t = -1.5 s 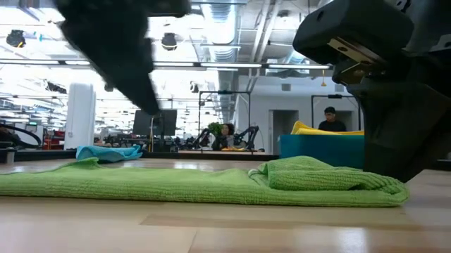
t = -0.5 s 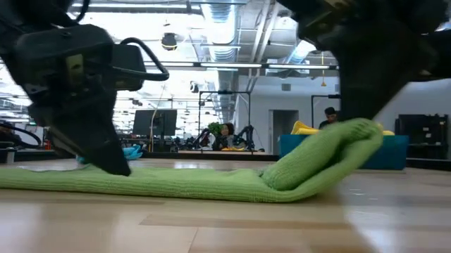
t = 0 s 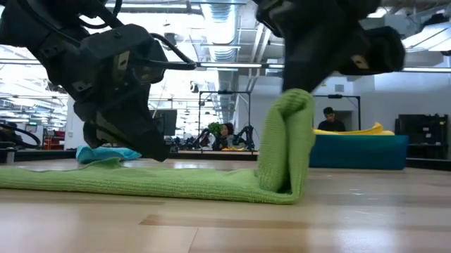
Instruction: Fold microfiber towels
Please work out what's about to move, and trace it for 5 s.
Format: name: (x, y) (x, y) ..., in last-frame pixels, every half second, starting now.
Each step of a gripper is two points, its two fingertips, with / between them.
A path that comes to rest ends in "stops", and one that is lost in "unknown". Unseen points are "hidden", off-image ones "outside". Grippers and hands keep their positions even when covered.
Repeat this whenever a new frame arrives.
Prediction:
green microfiber towel: (189, 172) (184, 167) (180, 163) (193, 165) (203, 167) (204, 167) (201, 165) (195, 162) (201, 163) (237, 181) (259, 191)
robot's left gripper: (167, 159)/(167, 159) (170, 158)/(170, 158) (205, 135)/(205, 135) (289, 151)/(289, 151) (260, 178)/(260, 178) (219, 138)/(219, 138) (272, 175)/(272, 175) (276, 168)/(276, 168) (274, 165)/(274, 165) (266, 170)/(266, 170) (317, 68)/(317, 68)
robot's right gripper: (289, 103)/(292, 105) (238, 86)/(241, 88) (247, 82)/(250, 85) (265, 82)/(268, 85) (271, 80)/(274, 84) (273, 74)/(277, 78) (272, 71)/(276, 76) (238, 68)/(249, 80) (236, 60)/(262, 89) (351, 49)/(364, 65) outside

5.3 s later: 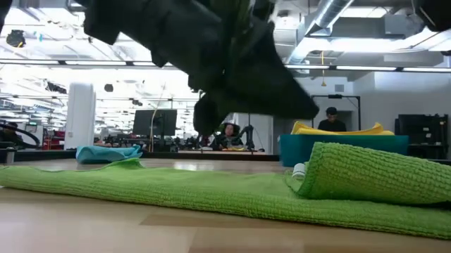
green microfiber towel: (259, 191) (259, 191) (245, 190) (240, 189) (219, 185) (192, 181) (187, 180) (169, 176) (169, 176) (158, 175) (158, 175)
robot's left gripper: (316, 114)/(316, 114) (207, 82)/(207, 82) (147, 121)/(147, 121) (144, 119)/(144, 119) (144, 118)/(144, 118) (142, 121)/(142, 121) (143, 119)/(143, 119) (182, 109)/(182, 109) (259, 143)/(259, 143) (228, 173)/(228, 173) (244, 137)/(244, 137)
robot's right gripper: outside (386, 166)/(401, 170) (298, 149)/(314, 156) (322, 141)/(335, 154) (259, 186)/(276, 192) (285, 130)/(299, 140) (257, 194)/(273, 198) (259, 127)/(273, 134) (293, 165)/(306, 169) (294, 149)/(310, 155) (296, 148)/(336, 163)

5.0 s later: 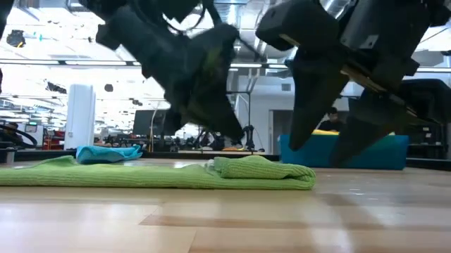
green microfiber towel: (158, 175) (157, 175) (156, 174) (155, 174) (154, 174) (154, 174) (154, 174) (149, 171) (156, 170) (162, 168) (159, 167)
robot's left gripper: (244, 137)/(244, 137) (230, 139)/(230, 139) (243, 154)/(243, 154) (228, 189)/(228, 189) (226, 189)/(226, 189) (227, 189)/(227, 189) (184, 144)/(184, 144) (174, 181)/(174, 181) (199, 176)/(199, 176) (226, 173)/(226, 173) (150, 141)/(150, 141)
robot's right gripper: (296, 148)/(336, 163) (321, 154)/(358, 164) (312, 154)/(348, 163) (288, 143)/(328, 161) (277, 175)/(315, 190) (295, 186)/(296, 186) (296, 183)/(298, 184) (280, 135)/(281, 136) (264, 119)/(265, 119) (260, 118)/(261, 118) (248, 112)/(249, 112)

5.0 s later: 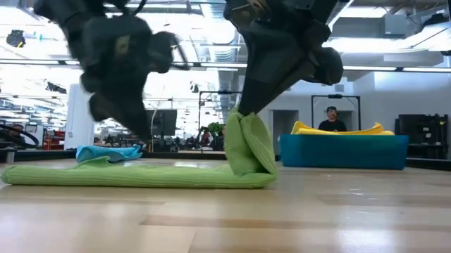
green microfiber towel: (159, 167) (186, 167) (201, 168) (209, 165) (209, 164) (207, 164) (205, 164) (202, 162) stops
robot's left gripper: (150, 141)/(150, 141) (158, 190)/(158, 190) (180, 181)/(180, 181) (183, 180)/(183, 180) (210, 131)/(210, 131) (208, 168)/(208, 168) (223, 166)/(223, 166) (228, 158)/(228, 158) (208, 137)/(208, 137) (181, 131)/(181, 131) (193, 163)/(193, 163)
robot's right gripper: (248, 112)/(249, 112) (239, 120)/(241, 121) (240, 137)/(242, 138) (217, 114)/(232, 126) (306, 94)/(322, 106) (278, 131)/(306, 145) (241, 142)/(272, 155) (220, 133)/(250, 147) (204, 126)/(234, 141) (246, 92)/(270, 108) (232, 126)/(261, 140)

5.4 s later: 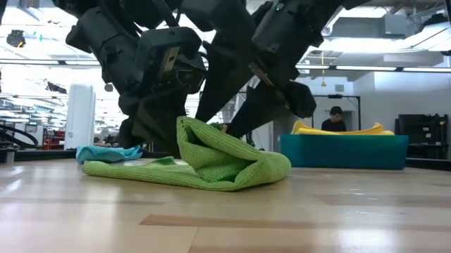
green microfiber towel: (200, 162) (202, 162) (192, 164) (183, 166) (177, 165) (175, 164) (172, 162) (175, 162) (179, 162) (183, 162) (183, 167)
robot's left gripper: (195, 160)/(195, 160) (191, 154)/(191, 154) (192, 156)/(192, 156) (157, 139)/(157, 139) (171, 88)/(171, 88) (172, 132)/(172, 132) (161, 154)/(161, 154) (152, 159)/(152, 159) (136, 164)/(136, 164) (157, 92)/(157, 92) (158, 163)/(158, 163)
robot's right gripper: (200, 125)/(229, 140) (258, 122)/(279, 133) (218, 146)/(245, 155) (194, 174)/(223, 179) (180, 146)/(209, 156) (210, 121)/(233, 127) (200, 122)/(222, 127) (196, 145)/(219, 148) (205, 166)/(227, 166) (201, 108)/(223, 116) (174, 175)/(204, 176)

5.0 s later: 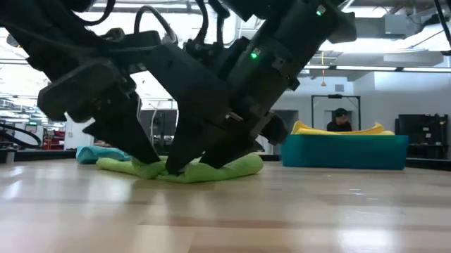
green microfiber towel: (183, 167) (204, 166) (204, 166) (204, 166) (204, 165) (216, 161) (217, 160) (216, 164) (213, 164) (210, 165) (207, 165)
robot's left gripper: (158, 163)/(158, 163) (163, 148)/(163, 148) (187, 24)/(187, 19) (191, 50)/(188, 35) (219, 108)/(219, 107) (227, 150)/(227, 150) (215, 171)/(215, 171) (225, 126)/(225, 126) (207, 159)/(207, 159) (173, 171)/(173, 171) (192, 107)/(192, 107)
robot's right gripper: (174, 175)/(204, 176) (210, 73)/(233, 88) outside/(299, 10) (239, 64)/(247, 79) (242, 163)/(243, 164) (245, 137)/(245, 138) (250, 133)/(250, 134) (246, 129)/(247, 133) (242, 160)/(242, 162) (245, 161)/(247, 166) (228, 107)/(228, 112)

